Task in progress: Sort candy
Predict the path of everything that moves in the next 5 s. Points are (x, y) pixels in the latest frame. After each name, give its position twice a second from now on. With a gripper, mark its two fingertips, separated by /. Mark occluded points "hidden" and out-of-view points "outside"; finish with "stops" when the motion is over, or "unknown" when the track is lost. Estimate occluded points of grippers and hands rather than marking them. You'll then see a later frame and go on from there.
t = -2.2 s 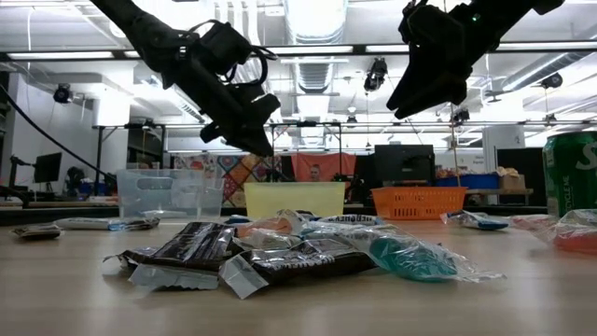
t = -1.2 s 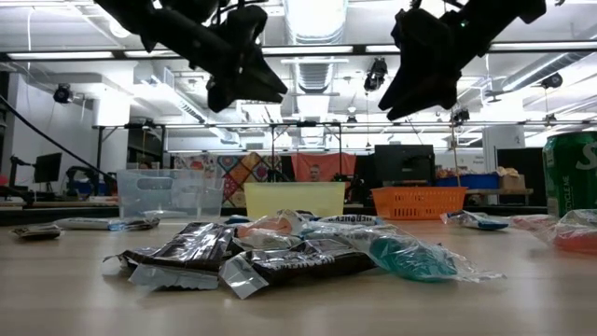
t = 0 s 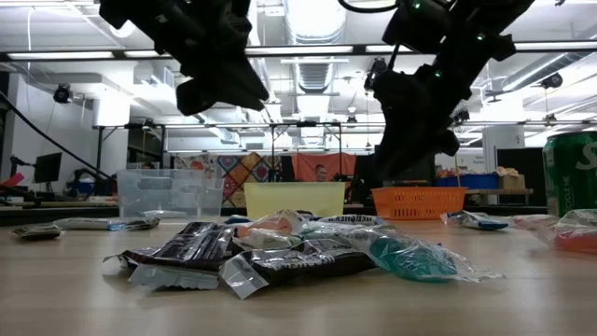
robot's left gripper: (259, 106)/(263, 98) (262, 103)/(265, 97) (248, 118)/(252, 112) (234, 147)/(244, 140) (255, 188)/(269, 184) (251, 213)/(264, 214) (254, 222)/(257, 223) (259, 189)/(259, 189) (244, 191)/(244, 192) (238, 209)/(243, 213) (235, 234)/(239, 238)
robot's right gripper: (376, 168)/(388, 176) (373, 163)/(381, 171) (376, 161)/(382, 170) (377, 162)/(382, 170) (377, 162)/(381, 170) (377, 162)/(381, 170) (378, 162)/(381, 170) (380, 165)/(383, 172) (378, 165)/(381, 172) (373, 162)/(376, 170) (370, 159)/(373, 167)

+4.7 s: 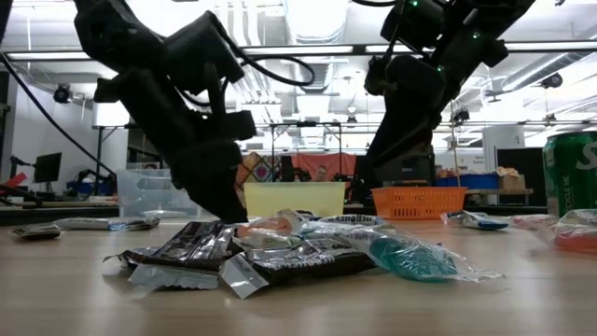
small blue and white wrapped candy: (236, 223) (238, 223) (242, 183) (189, 134) (166, 161) (173, 212) stops
yellow candy in clear wrapper: (580, 222) (580, 222) (580, 222) (580, 222) (580, 222) (580, 222) (580, 222) (581, 222) (584, 219) (494, 165) (326, 119)
robot's left gripper: (237, 224)/(242, 229) (234, 235)/(236, 237) (232, 188)/(233, 188) (191, 120)/(193, 119) (165, 154)/(174, 154) (168, 162)/(179, 163) (202, 139)/(210, 137) (203, 135)/(210, 133) (204, 135)/(210, 133) (202, 134)/(204, 129) (145, 161)/(147, 151)
robot's right gripper: (369, 159)/(372, 167) (370, 160)/(373, 168) (371, 160)/(373, 168) (362, 154)/(365, 162) (373, 158)/(379, 167) (404, 142)/(415, 152) (505, 160)/(525, 170) (580, 231)/outside (584, 238)/(586, 237) (464, 169)/(464, 169) (319, 115)/(319, 115)

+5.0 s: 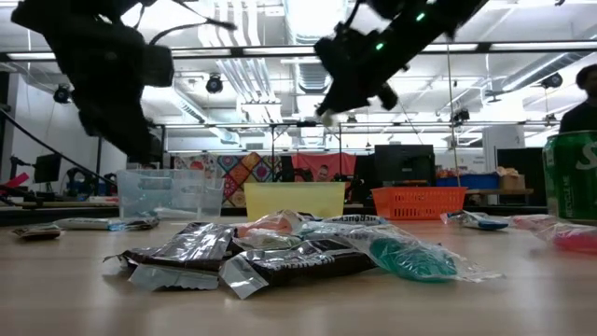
yellow candy in clear wrapper: (326, 119) (324, 150) hidden hidden hidden hidden hidden hidden hidden hidden hidden
brown wrapped chocolate bar: (136, 224) (136, 224) (136, 224) (138, 223) (138, 224) (139, 224) (138, 223) (131, 203) (174, 114) (206, 74) (195, 198)
robot's left gripper: (145, 161)/(147, 151) (142, 189)/(151, 187) (127, 203)/(139, 203) (135, 212)/(148, 214) (143, 207)/(157, 208) (148, 208)/(163, 209) (145, 224)/(156, 228) (140, 199)/(141, 199) (180, 102)/(180, 102) (211, 55)/(211, 55) (230, 37)/(230, 37)
robot's right gripper: (319, 115)/(319, 115) (318, 148)/(320, 148) (312, 145)/(326, 147) (306, 140)/(320, 144) (305, 139)/(319, 144) (303, 138)/(317, 143) (303, 138)/(317, 143) (303, 139)/(317, 144) (292, 133)/(304, 139) (249, 56)/(250, 70) (243, 49)/(241, 64)

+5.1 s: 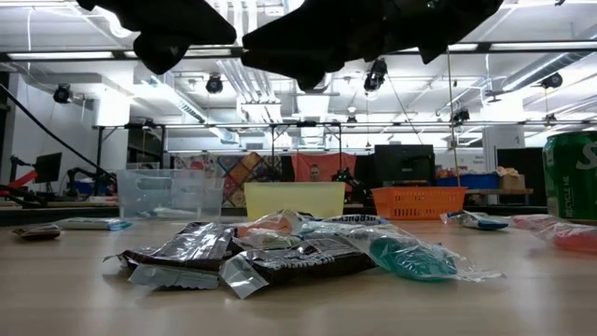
brown wrapped chocolate bar: (191, 231) (191, 231) (191, 231) (185, 230) (193, 173) (208, 110) (221, 90) (229, 86) (233, 86) (298, 134) (415, 184)
robot's left gripper: (231, 38)/(231, 38) (193, 135)/(192, 135) (208, 209)/(211, 211) (188, 236)/(189, 238) (194, 176)/(194, 176) (213, 97)/(213, 97) (229, 79)/(229, 79) (234, 76)/(234, 76) (237, 72)/(237, 72) (217, 79)/(217, 79) (214, 82)/(214, 82)
robot's right gripper: (242, 47)/(240, 60) (266, 114)/(266, 116) (280, 136)/(280, 137) (281, 137)/(281, 139) (281, 134)/(281, 136) (249, 88)/(250, 94) (237, 69)/(248, 85) (239, 76)/(253, 93) (245, 84)/(246, 86) (314, 127)/(314, 127) (405, 172)/(409, 170)

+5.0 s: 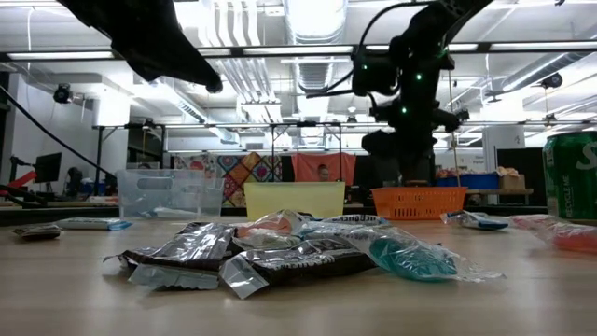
white chocolate bar with blue ends: (91, 224) (91, 224) (91, 224) (91, 224) (96, 224) (120, 220) (160, 201) (181, 184) (196, 171) (224, 128) (238, 120)
robot's left gripper: (214, 82)/(214, 82) (142, 145)/(142, 145) (94, 180)/(88, 184) (85, 211)/(76, 218) (90, 228)/(84, 235) (110, 223)/(110, 223) (160, 190)/(160, 190) (183, 170)/(183, 170) (196, 157)/(196, 157) (221, 113)/(221, 113) (232, 98)/(232, 98)
robot's right gripper: (405, 172)/(409, 170) (391, 167)/(406, 161) (361, 147)/(377, 145) (360, 146)/(376, 144) (360, 147)/(375, 145) (363, 152)/(378, 149) (338, 132)/(351, 133) (322, 113)/(333, 117) (321, 121)/(330, 129) (278, 70)/(281, 86) (247, 86)/(257, 97)

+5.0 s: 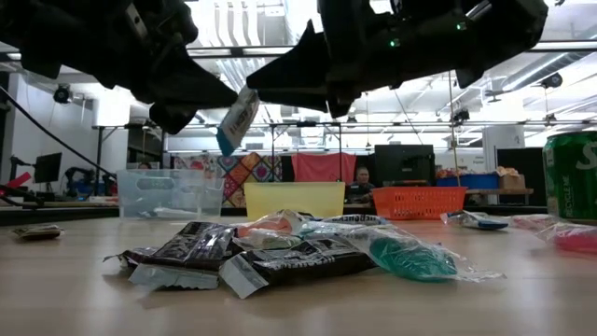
white chocolate bar with blue ends: (238, 120) (241, 200) (247, 228) (247, 228) (254, 224) (189, 229) (188, 228) (183, 226) (179, 223) (176, 205) (177, 140)
robot's left gripper: (232, 98)/(232, 98) (236, 87)/(236, 87) (219, 128)/(219, 128) (192, 137)/(192, 137) (152, 147)/(152, 147) (150, 158)/(150, 158) (186, 200)/(190, 194) (189, 222)/(203, 222) (186, 234)/(197, 238) (182, 191)/(182, 191) (175, 105)/(175, 105)
robot's right gripper: (247, 86)/(257, 97) (253, 103)/(267, 114) (265, 138)/(280, 151) (263, 177)/(281, 183) (269, 231)/(285, 231) (215, 188)/(230, 191) (279, 152)/(289, 153) (299, 162)/(308, 164) (296, 156)/(305, 159) stops

